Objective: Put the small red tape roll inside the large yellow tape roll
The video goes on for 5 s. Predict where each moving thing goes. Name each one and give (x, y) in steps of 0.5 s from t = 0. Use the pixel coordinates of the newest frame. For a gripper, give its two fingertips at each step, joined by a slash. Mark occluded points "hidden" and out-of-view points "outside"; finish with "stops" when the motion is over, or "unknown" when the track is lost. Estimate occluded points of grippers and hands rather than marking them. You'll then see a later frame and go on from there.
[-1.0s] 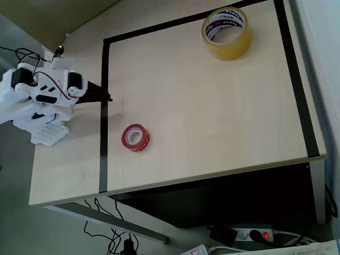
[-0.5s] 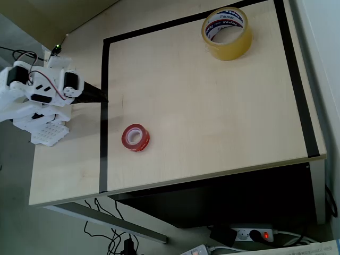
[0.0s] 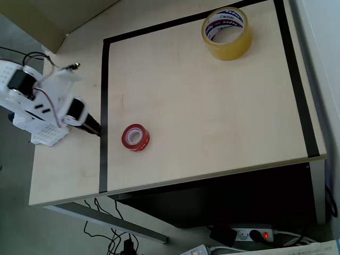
small red tape roll: (135, 138) (135, 138) (141, 121) (148, 101) (155, 81) hidden (199, 0) (208, 7) (214, 16) (225, 31) (230, 38)
gripper: (101, 134)/(101, 134) (124, 139)/(135, 136) (133, 138)/(151, 133) (139, 138)/(143, 137) (160, 76)/(163, 72) (181, 3)/outside outside outside (213, 1)/outside (207, 12)/(208, 6) (162, 30)/(162, 30)

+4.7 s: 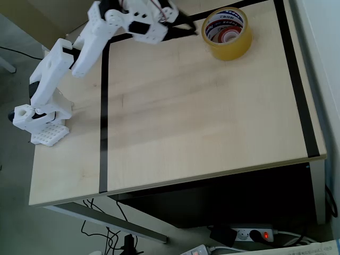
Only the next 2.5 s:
gripper: (193, 31)/(194, 31) (143, 35)/(143, 35) (128, 91)/(128, 91) (116, 110)/(116, 110) (105, 105)/(107, 103) (105, 95)/(105, 95)

